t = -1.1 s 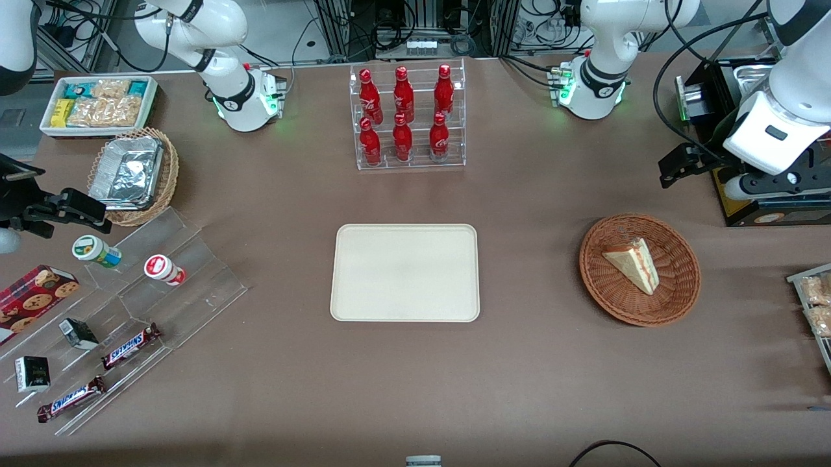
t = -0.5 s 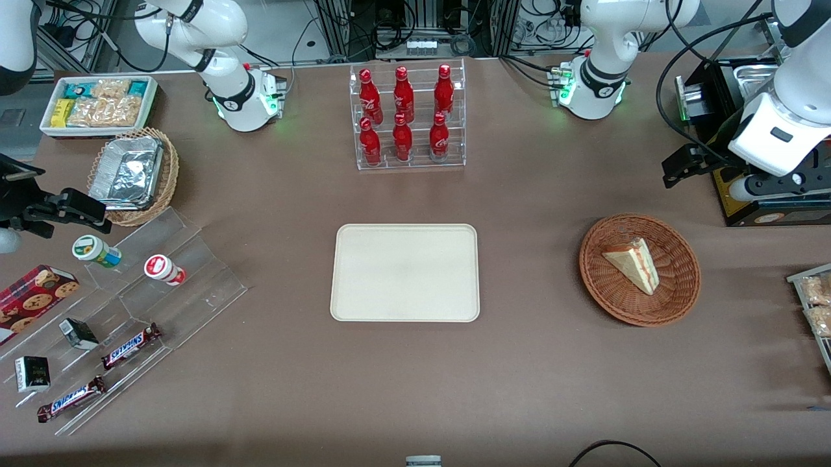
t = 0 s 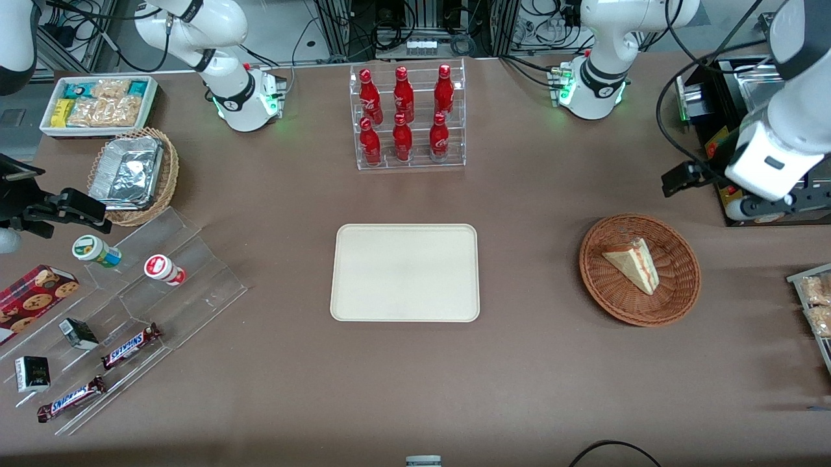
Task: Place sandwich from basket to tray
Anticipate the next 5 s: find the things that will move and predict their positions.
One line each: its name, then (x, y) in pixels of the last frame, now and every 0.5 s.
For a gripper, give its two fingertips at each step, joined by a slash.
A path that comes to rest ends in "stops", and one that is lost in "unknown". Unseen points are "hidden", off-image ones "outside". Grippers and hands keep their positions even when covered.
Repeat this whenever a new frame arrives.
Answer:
triangular sandwich: (635, 263) (635, 263) (635, 263) (635, 263) (635, 263) (632, 261) (601, 263) hidden hidden hidden hidden
gripper: (667, 193)/(716, 184) (656, 231)/(695, 215) (637, 247)/(667, 227) (635, 269)/(656, 244) (626, 270)/(645, 248) (627, 263)/(636, 253) (604, 269)/(615, 260) (512, 262)/(525, 257) (445, 254)/(459, 253) (443, 265)/(456, 266) (437, 267)/(460, 268)

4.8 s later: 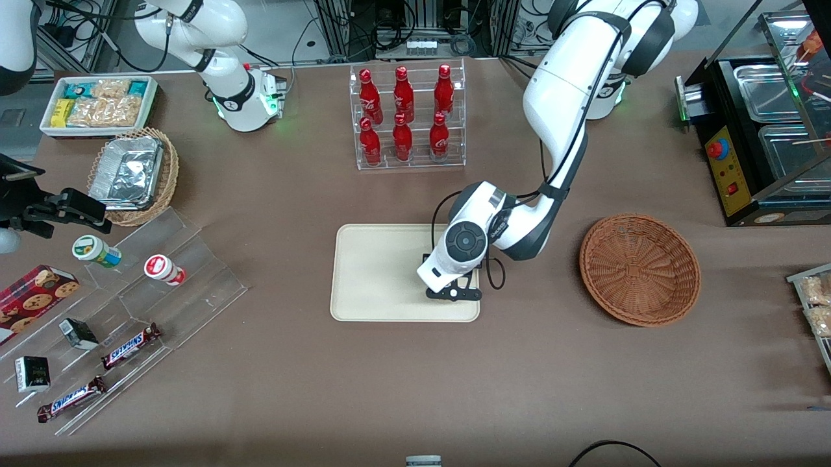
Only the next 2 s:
gripper: (440, 266)/(457, 267) (444, 269)/(481, 270) (534, 261)/(579, 253) (631, 258)/(678, 247) (687, 207)/(735, 195)

